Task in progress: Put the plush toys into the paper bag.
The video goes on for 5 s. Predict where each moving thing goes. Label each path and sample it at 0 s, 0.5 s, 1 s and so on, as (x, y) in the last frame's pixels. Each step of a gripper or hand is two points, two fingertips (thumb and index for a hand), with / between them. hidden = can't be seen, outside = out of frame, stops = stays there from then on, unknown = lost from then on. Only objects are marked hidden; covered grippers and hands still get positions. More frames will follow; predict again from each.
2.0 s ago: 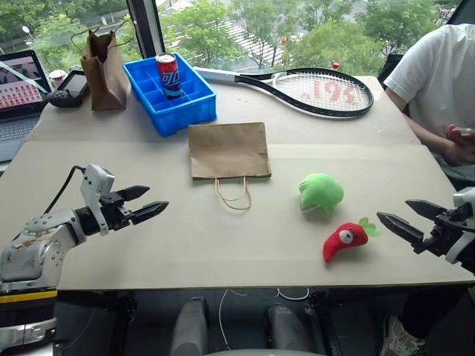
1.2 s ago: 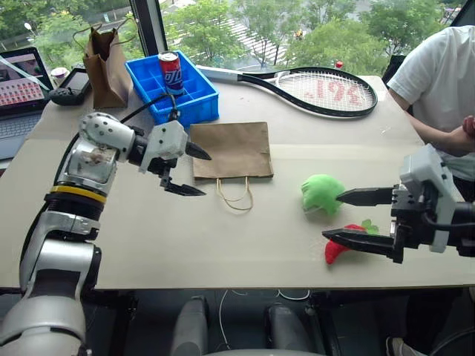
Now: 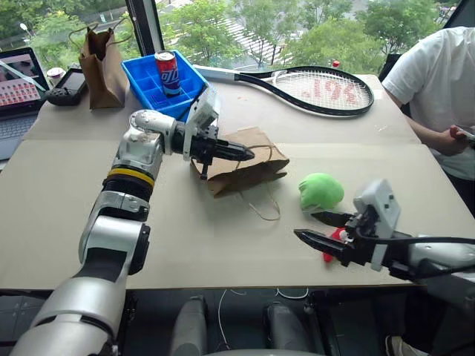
brown paper bag: (239, 162) (242, 169) (242, 176) (239, 172) (236, 165) (235, 165) (247, 167) (249, 165) (246, 182) (246, 174) (245, 171)
left gripper: (255, 156)/(254, 154) (262, 151)/(261, 148) (266, 147)/(265, 144) (243, 93)/(243, 90) (252, 81)/(252, 78) (262, 113)/(260, 111) (265, 107)/(263, 104) (267, 90)/(265, 87) (248, 161)/(246, 158) (256, 168)/(254, 165) (260, 148)/(258, 145)
right gripper: (293, 231)/(311, 214) (270, 210)/(281, 201) (249, 191)/(257, 185) (239, 197)/(246, 189) (240, 197)/(248, 189) (262, 192)/(268, 185) (278, 192)/(293, 176) (279, 199)/(303, 177) (269, 218)/(289, 200) (274, 204)/(298, 190) (320, 183)/(341, 173)

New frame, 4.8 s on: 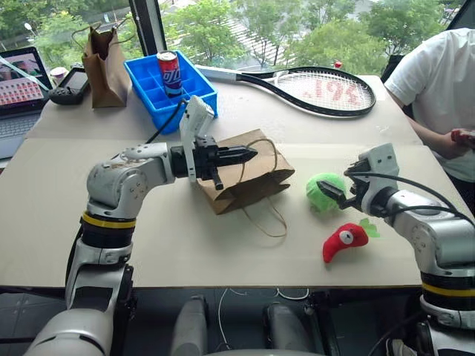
brown paper bag: (246, 171) (244, 170) (242, 169) (236, 179) (238, 180) (242, 178) (242, 180) (239, 181) (235, 181) (229, 183) (228, 183)
green plush toy: (327, 192) (327, 187) (279, 184) hidden (257, 195) (259, 195) (258, 193) (254, 189) (252, 188) hidden hidden
red chili plush toy: (347, 238) (347, 238) (347, 238) (347, 238) (347, 238) (348, 240) (349, 242) (353, 207) (302, 177) hidden (261, 182)
left gripper: (258, 153)/(256, 151) (263, 140)/(261, 138) (275, 140)/(273, 137) (291, 144)/(289, 141) (286, 149)/(283, 146) (277, 150)/(275, 148) (277, 144)/(275, 141) (277, 135)/(274, 132) (277, 131)/(275, 129) (279, 134)/(277, 131) (280, 136)/(278, 133)
right gripper: (317, 182)/(345, 171) (324, 185)/(336, 177) (276, 182)/(283, 176) (246, 182)/(251, 175) (250, 188)/(258, 179) (289, 199)/(311, 186) (330, 229)/(352, 216) (349, 208)/(359, 200) (298, 177)/(304, 171) (246, 175)/(252, 169) (257, 183)/(273, 178)

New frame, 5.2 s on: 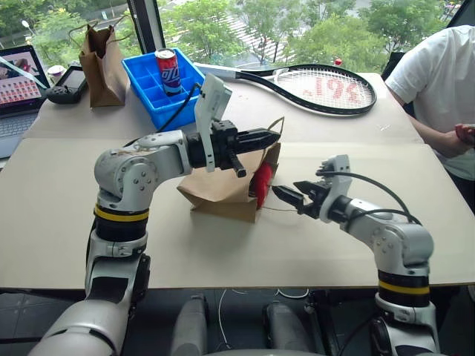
brown paper bag: (229, 183) (228, 182) (232, 182) (231, 183) (228, 182) (217, 185) (215, 188) (216, 187) stops
red chili plush toy: (261, 182) (283, 187) (282, 187) (281, 185) (285, 171) (243, 183) (231, 199) (236, 197) (246, 202) (249, 202) (251, 201)
left gripper: (281, 136)/(278, 133) (280, 136)/(278, 133) (272, 132)/(270, 130) (275, 134)/(273, 131) (272, 131)/(269, 129) (274, 133)/(272, 130) (266, 133)/(263, 131) (267, 138)/(265, 135) (268, 139)/(266, 137) stops
right gripper: (272, 187)/(293, 183) (285, 219)/(295, 218) (291, 245)/(312, 237) (281, 190)/(304, 179) (276, 171)/(284, 167) (227, 183)/(233, 177) (216, 192)/(223, 185) (221, 200)/(240, 179) (236, 188)/(255, 171) (275, 227)/(286, 223) (261, 211)/(266, 209)

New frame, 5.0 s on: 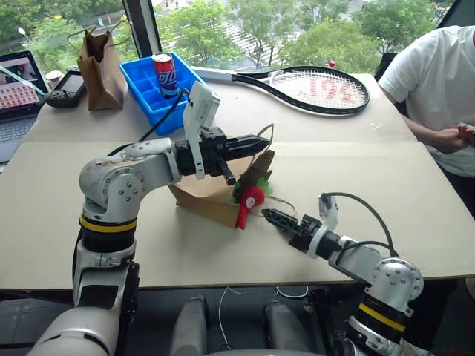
brown paper bag: (220, 187) (222, 186) (229, 164) (239, 164) (243, 167) (243, 167) (246, 167) (244, 168) (244, 167) (255, 183) (263, 210)
red chili plush toy: (251, 201) (254, 200) (235, 155) (239, 157) (240, 158) (243, 159) (245, 159) (244, 158) (245, 157) (251, 174) (254, 200)
left gripper: (270, 142)/(268, 139) (266, 141)/(264, 139) (240, 106)/(238, 103) (234, 95)/(232, 92) (241, 103)/(235, 98) (218, 119)/(196, 102) (231, 181)/(213, 157) (246, 182)/(229, 160) (236, 167)/(226, 158) (229, 175)/(226, 172) (230, 200)/(228, 188)
right gripper: (261, 211)/(266, 209) (281, 194)/(284, 192) (275, 113)/(277, 111) (289, 106)/(291, 104) (302, 113)/(305, 111) (315, 141)/(320, 137) (277, 188)/(284, 183) (251, 175)/(255, 172) (285, 179)/(288, 176) (350, 188)/(353, 185) (356, 193)/(359, 190)
hand on the left: (459, 132)/(467, 141) (463, 133)/(471, 142) (462, 130)/(468, 140) (463, 134)/(469, 144) (459, 138)/(466, 150) (468, 138)/(474, 149) (470, 138)/(473, 149) (466, 135)/(469, 144) (465, 139)/(468, 147) (471, 145)/(474, 153) (471, 138)/(473, 146)

